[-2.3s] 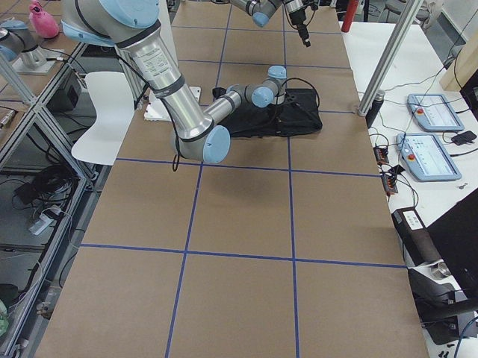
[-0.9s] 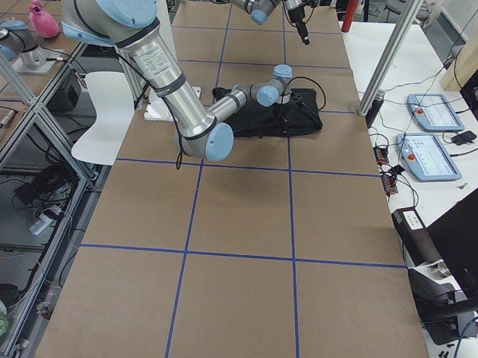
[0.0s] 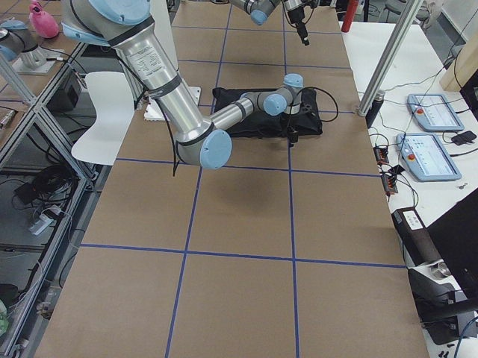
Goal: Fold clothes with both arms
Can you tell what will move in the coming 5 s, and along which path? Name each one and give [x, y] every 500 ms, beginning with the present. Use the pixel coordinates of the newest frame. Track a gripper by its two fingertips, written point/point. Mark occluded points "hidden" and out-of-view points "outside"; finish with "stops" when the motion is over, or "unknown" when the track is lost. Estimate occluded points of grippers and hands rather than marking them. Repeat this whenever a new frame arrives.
robot's right gripper: [283, 135]/[290, 146] [288, 134]/[295, 146] [293, 118]/[301, 129] [292, 117]/[299, 129] [290, 122]/[297, 133] [289, 125]/[296, 136] [289, 128]/[296, 138] [291, 132]/[299, 143] [293, 127]/[300, 139] [282, 114]/[287, 127] [268, 118]/[273, 131]

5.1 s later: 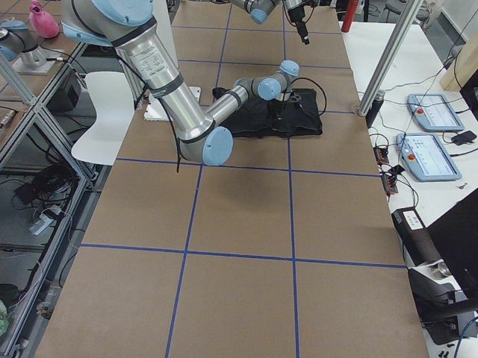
robot's left gripper: [304, 43]/[307, 45] [304, 43]/[307, 45] [304, 43]/[307, 45] [304, 43]/[307, 45] [295, 43]/[297, 45] [271, 48]/[273, 49] [247, 62]/[250, 62] [226, 76]/[230, 77] [218, 84]/[221, 86] [216, 90]/[219, 92] [218, 92]/[221, 95]
robot's right gripper: [267, 119]/[272, 132] [265, 127]/[269, 140] [264, 131]/[268, 143] [266, 128]/[270, 141] [266, 112]/[268, 126] [254, 99]/[255, 115] [252, 94]/[253, 112] [250, 98]/[250, 116] stops

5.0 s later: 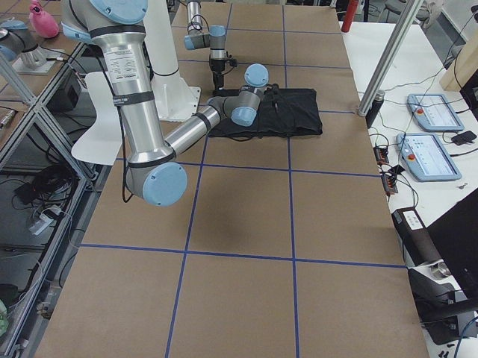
robot's left gripper: [217, 92]/[220, 95] [219, 90]/[222, 92] [217, 90]/[220, 93] [217, 91]/[219, 94] [218, 94]/[218, 94] [218, 88]/[218, 88] [219, 85]/[219, 85] stops
robot's right gripper: [251, 98]/[250, 117] [251, 98]/[250, 117] [251, 99]/[251, 117] [251, 99]/[251, 117] [251, 100]/[251, 118] [248, 102]/[246, 120] [240, 104]/[235, 121] [228, 112]/[223, 128] [222, 118]/[216, 132] stops

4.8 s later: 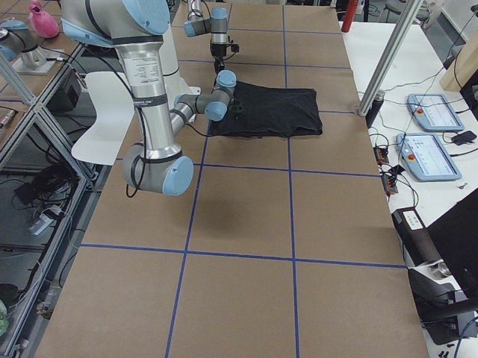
robot's right gripper: [223, 116]/[216, 129] [222, 119]/[216, 132] [219, 120]/[213, 133] [220, 121]/[213, 133] [219, 121]/[213, 134] [219, 122]/[213, 134] [219, 123]/[213, 134] [218, 125]/[214, 133] [218, 128]/[217, 130] [219, 125]/[218, 125] [211, 117]/[211, 118]

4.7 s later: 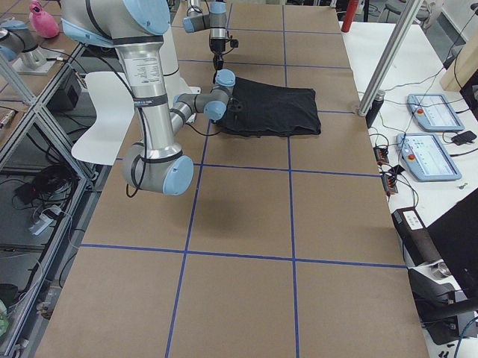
black garment: [264, 109] [260, 108] [255, 107] [259, 106] [265, 105] [272, 104] [275, 106] [277, 109] stops
robot's left gripper: [218, 79]/[218, 79] [214, 74]/[214, 74] [209, 73]/[210, 73] [215, 65]/[216, 65] [243, 65]/[243, 65] [271, 65]/[272, 65] [286, 69]/[286, 69] [291, 76]/[291, 77] [295, 76]/[295, 76] [298, 77]/[299, 78] [303, 68]/[311, 69]
robot's right gripper: [218, 122]/[217, 123] [208, 115]/[207, 115] [201, 109]/[201, 109] [214, 105]/[214, 106] [236, 101]/[235, 101] [262, 98]/[261, 98] [283, 101]/[282, 102] [294, 107]/[294, 108] [300, 116]/[300, 116] [301, 114]/[300, 116] [308, 108]/[302, 118]

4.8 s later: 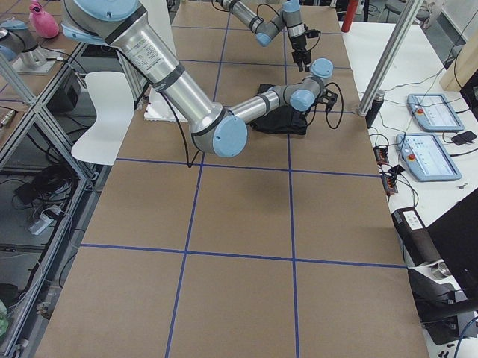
robot's left gripper: [301, 73]/[306, 73] [305, 63]/[315, 64] [304, 62]/[313, 64] [301, 53]/[307, 57] [300, 26]/[301, 32] [294, 5]/[292, 12] outside outside outside outside outside
robot's right gripper: [306, 111]/[302, 118] [303, 100]/[296, 114] [295, 102]/[294, 117] [304, 107]/[307, 122] [302, 129]/[307, 144] [303, 151]/[307, 169] [299, 172]/[299, 192] [290, 198]/[290, 221] [272, 208]/[271, 233] [254, 213]/[252, 238] [249, 220]/[245, 245]

